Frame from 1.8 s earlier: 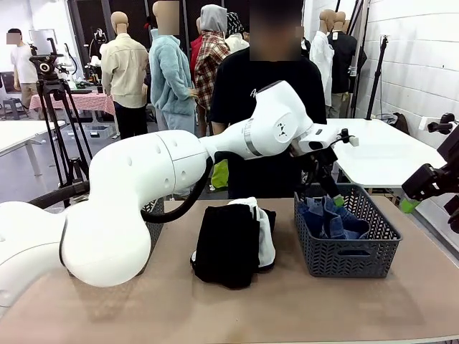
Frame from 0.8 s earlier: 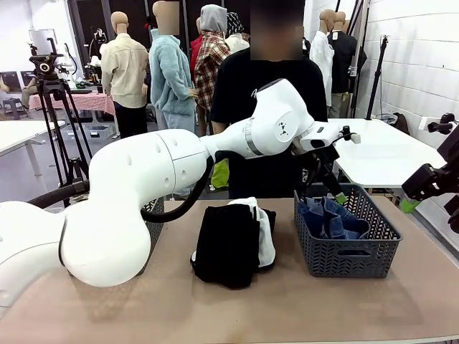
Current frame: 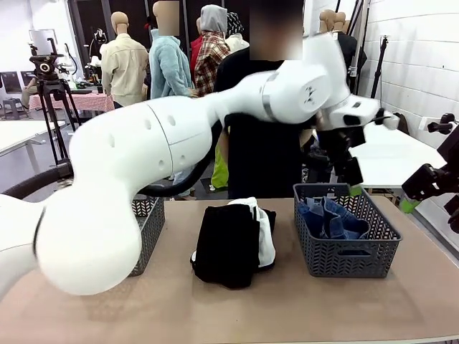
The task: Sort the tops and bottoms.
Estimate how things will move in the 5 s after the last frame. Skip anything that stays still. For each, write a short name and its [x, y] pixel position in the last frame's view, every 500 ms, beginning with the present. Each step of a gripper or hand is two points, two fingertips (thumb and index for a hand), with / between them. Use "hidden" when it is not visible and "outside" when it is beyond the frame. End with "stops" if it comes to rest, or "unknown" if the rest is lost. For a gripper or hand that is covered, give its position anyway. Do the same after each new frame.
robot's left gripper: [357, 194]/[343, 175] [380, 165]/[355, 142] [381, 160]/[353, 137] [372, 148]/[344, 125] [312, 63]/[280, 43] [257, 93]/[202, 71] [193, 151]/[126, 126] [213, 129]/[150, 107] [41, 88]/outside [7, 145]/outside [42, 166]/outside

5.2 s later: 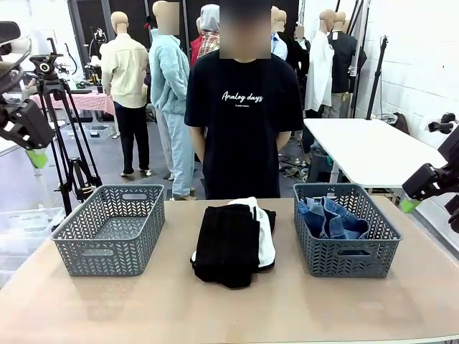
robot's left gripper: [40, 165]/outside [48, 163]/[6, 155] [72, 204]/[43, 197] [93, 206]/[65, 195] stops
robot's right gripper: [449, 212]/[407, 209] [449, 212]/[407, 209] [449, 212]/[407, 209] [449, 212]/[407, 209] [421, 189]/[381, 194] [314, 162]/[287, 169] [298, 169]/[274, 172] [285, 170]/[259, 175] [263, 206]/[235, 212] [249, 213]/[222, 217] [247, 224]/[220, 227]

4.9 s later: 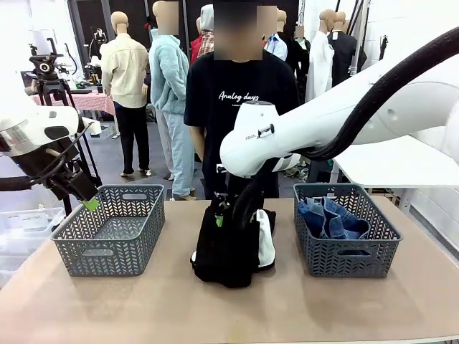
black garment: [227, 246] [227, 246] [227, 246] [227, 244] [229, 226] [223, 188] [217, 169] [228, 167] [236, 161] [238, 160] [241, 159]
robot's right gripper: [247, 222]/[219, 225] [246, 229]/[220, 234] [242, 232]/[227, 235] [235, 232]/[232, 233] [233, 203]/[230, 203] [224, 146]/[221, 147] [221, 126]/[217, 127] [220, 130]/[216, 131] [238, 111]/[234, 112] [243, 112]/[239, 113] [242, 112]/[238, 113]

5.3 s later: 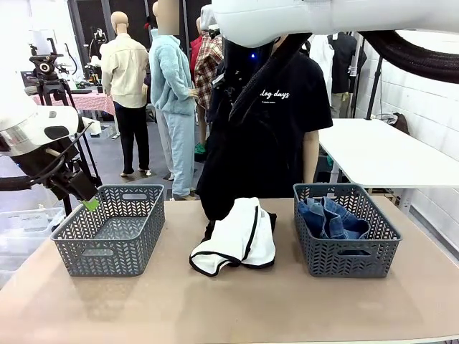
black garment: [242, 158] [242, 158] [242, 158] [242, 158] [242, 158] [242, 158] [242, 158] [253, 129] [326, 105] [369, 159] [357, 153]
hand on the right: outside outside outside [333, 136]/[336, 145] [347, 128]/[352, 142] [344, 133]/[351, 150] [345, 134]/[352, 150] [343, 132]/[349, 148] [346, 131]/[352, 148] outside outside
robot's right gripper: [242, 112]/[238, 113] [242, 112]/[238, 113] [242, 112]/[238, 113] [242, 112]/[238, 113] [242, 112]/[238, 113] [242, 112]/[238, 113] [242, 112]/[238, 113] [257, 85]/[253, 86] [339, 53]/[334, 53] [385, 110]/[380, 110] [372, 105]/[367, 105]

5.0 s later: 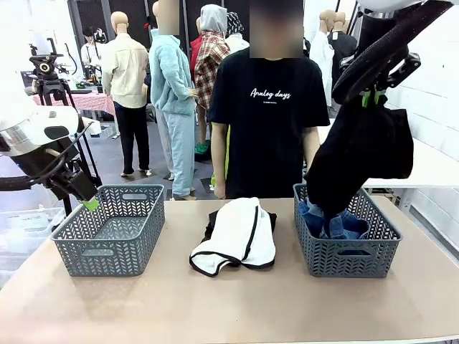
black garment: [357, 153] [351, 178] [344, 193] [342, 196] [339, 200] [335, 204] [331, 208] [332, 206] stops
hand on the left: [224, 198]/[220, 204] [226, 188]/[224, 193] outside outside outside outside outside outside outside outside outside
robot's right gripper: [372, 105]/[367, 105] [373, 138]/[369, 137] [363, 167]/[359, 166] [361, 175]/[357, 174] [355, 188]/[352, 188] [343, 202]/[340, 201] [340, 212]/[337, 211] [343, 205]/[334, 203] [350, 200]/[325, 197] [355, 190]/[324, 186] [355, 185]/[324, 180]

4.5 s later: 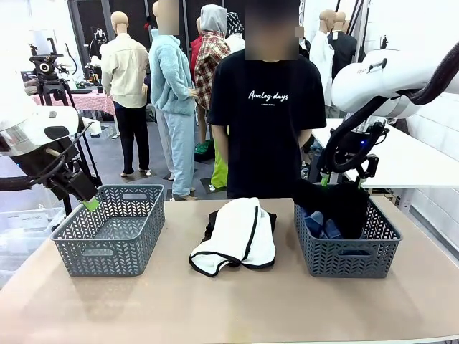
robot's left gripper: [93, 208]/[65, 197] [93, 208]/[65, 197] [93, 208]/[65, 197] [93, 208]/[65, 197] [93, 208]/[65, 197] [93, 208]/[65, 197] [93, 208]/[65, 197] [93, 208]/[65, 197] [93, 208]/[65, 197] [137, 202]/[117, 187] [174, 210]/[159, 201]
robot's right gripper: [355, 190]/[324, 186] [355, 185]/[324, 180] [354, 181]/[323, 177] [354, 180]/[324, 175] [354, 180]/[324, 175] [355, 179]/[325, 176] [378, 178]/[348, 185] [387, 146]/[355, 156] [383, 141]/[351, 149] stops

